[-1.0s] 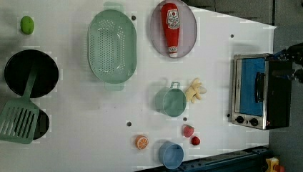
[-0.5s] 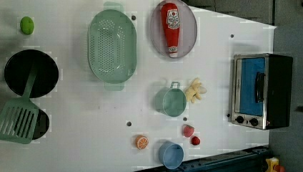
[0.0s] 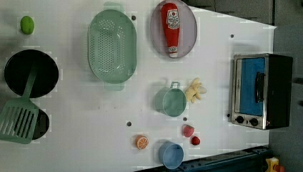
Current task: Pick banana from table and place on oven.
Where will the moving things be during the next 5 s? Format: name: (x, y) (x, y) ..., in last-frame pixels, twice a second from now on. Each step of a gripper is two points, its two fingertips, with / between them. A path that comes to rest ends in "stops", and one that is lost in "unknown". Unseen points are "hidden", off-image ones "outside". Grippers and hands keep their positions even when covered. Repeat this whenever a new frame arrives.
peeled toy banana: (195, 91) (195, 91) (195, 91) (195, 91) (195, 95) (204, 94) (253, 97) (289, 92) (297, 93) (299, 104) (282, 109)
black two-finger gripper: outside (214, 86)/(227, 100) (200, 85)/(212, 100) (193, 84)/(204, 98) (190, 88)/(198, 95) (200, 87)/(208, 94) (252, 87)/(260, 95) outside (292, 85)/(300, 94) (295, 95)/(302, 103) (293, 96)/(302, 114)

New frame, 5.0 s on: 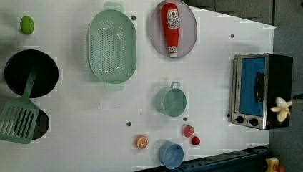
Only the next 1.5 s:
black two-finger gripper: (293, 97)/(302, 115) (291, 86)/(302, 103) outside outside

